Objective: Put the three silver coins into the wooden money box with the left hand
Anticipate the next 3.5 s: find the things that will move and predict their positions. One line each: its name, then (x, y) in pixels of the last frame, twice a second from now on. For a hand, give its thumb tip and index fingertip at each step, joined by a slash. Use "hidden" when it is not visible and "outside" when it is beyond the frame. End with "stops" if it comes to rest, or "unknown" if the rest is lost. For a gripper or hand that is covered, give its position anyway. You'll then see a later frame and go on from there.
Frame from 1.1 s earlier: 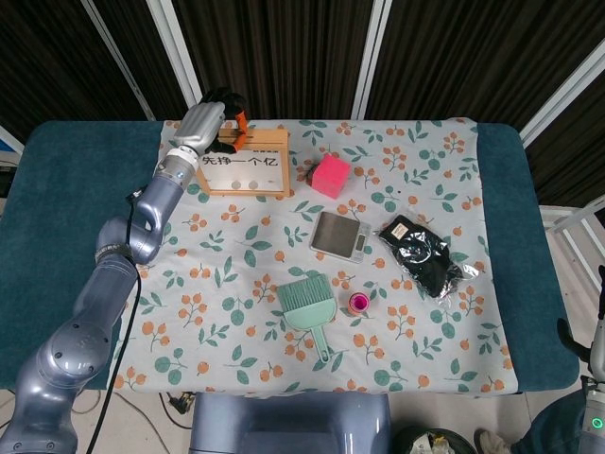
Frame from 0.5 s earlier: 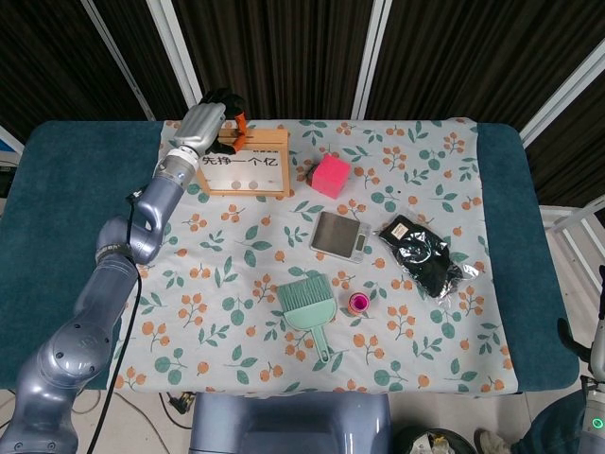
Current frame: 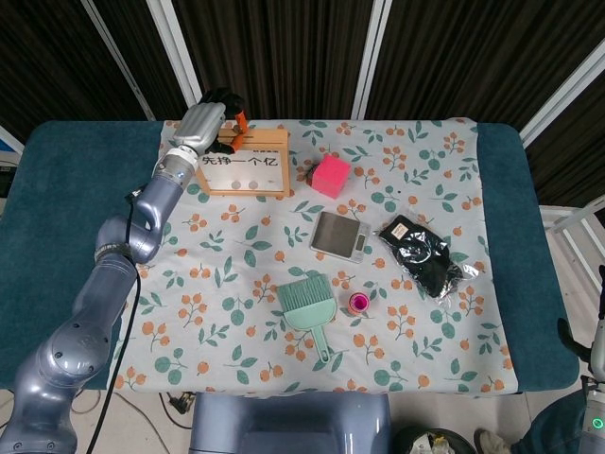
silver coin: (236, 130) (237, 130) (234, 130) hidden (231, 184) stops
left robot hand: (242, 135)/(244, 131) (243, 135)/(245, 130) (240, 134)/(243, 129) (238, 135)/(239, 129) (230, 130)/(234, 119) (192, 135)/(199, 111) (133, 222)/(138, 188) (88, 281)/(89, 244)
right robot hand: (561, 320)/(601, 267) (561, 320)/(601, 267) (561, 319)/(601, 266) (561, 319)/(601, 266) (560, 318)/(600, 264) (551, 318)/(585, 263) (533, 322)/(553, 264) (529, 323)/(545, 264)

